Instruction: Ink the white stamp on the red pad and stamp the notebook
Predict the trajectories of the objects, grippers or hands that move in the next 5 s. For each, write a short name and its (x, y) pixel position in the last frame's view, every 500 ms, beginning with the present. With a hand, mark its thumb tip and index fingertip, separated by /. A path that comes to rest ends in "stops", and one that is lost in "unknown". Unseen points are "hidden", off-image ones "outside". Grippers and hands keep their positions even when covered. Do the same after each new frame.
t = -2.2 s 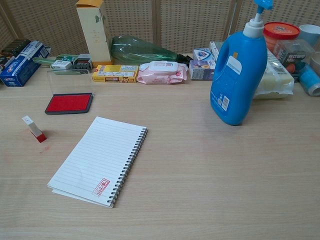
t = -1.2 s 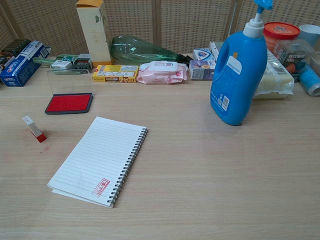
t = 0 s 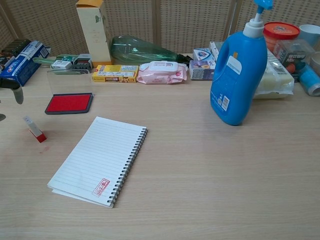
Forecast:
white stamp with red base: (34, 129) (34, 129) (34, 129) (34, 129) (35, 129) (35, 129) (34, 126) (30, 101) (35, 86) (48, 94) (51, 98)
grey robot hand: (5, 116)/(21, 103) (20, 123)/(35, 111) (22, 125)/(37, 114) (23, 126)/(38, 115) (26, 126)/(41, 117) (28, 127)/(39, 121) (24, 124)/(32, 121) (20, 99)/(28, 96) (27, 84)/(35, 82) (42, 91)/(49, 90) (45, 96)/(53, 94)

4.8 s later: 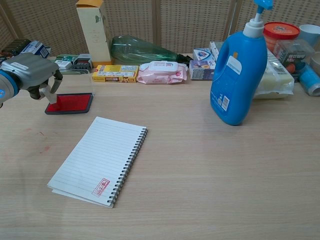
white stamp with red base: (51, 97) (51, 99) (58, 95) (73, 86) (94, 107) (113, 121) (122, 125) (123, 126) (124, 126) (125, 127) (120, 121)
grey robot hand: (45, 94)/(53, 92) (46, 97)/(54, 95) (51, 93)/(59, 92) (64, 84)/(73, 82) (86, 103)/(94, 103) (104, 118)/(113, 118) (114, 120)/(123, 121) (117, 122)/(125, 124) (118, 123)/(127, 124) (120, 124)/(128, 124) (114, 116)/(123, 116)

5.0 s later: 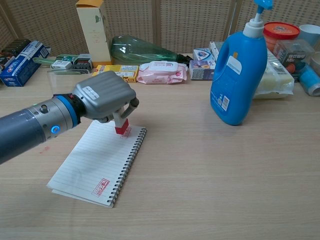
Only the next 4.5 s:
white stamp with red base: (120, 121) (105, 86) (46, 101) (41, 124) (40, 128) (41, 131) (41, 131) (42, 133) stops
grey robot hand: (114, 116)/(123, 116) (97, 81)/(106, 82) (38, 97)/(49, 97) (31, 119)/(42, 119) (31, 124)/(42, 123) (32, 127)/(42, 126) (31, 126)/(40, 124) (32, 127)/(41, 124) (32, 127)/(41, 124) (22, 108)/(29, 103)

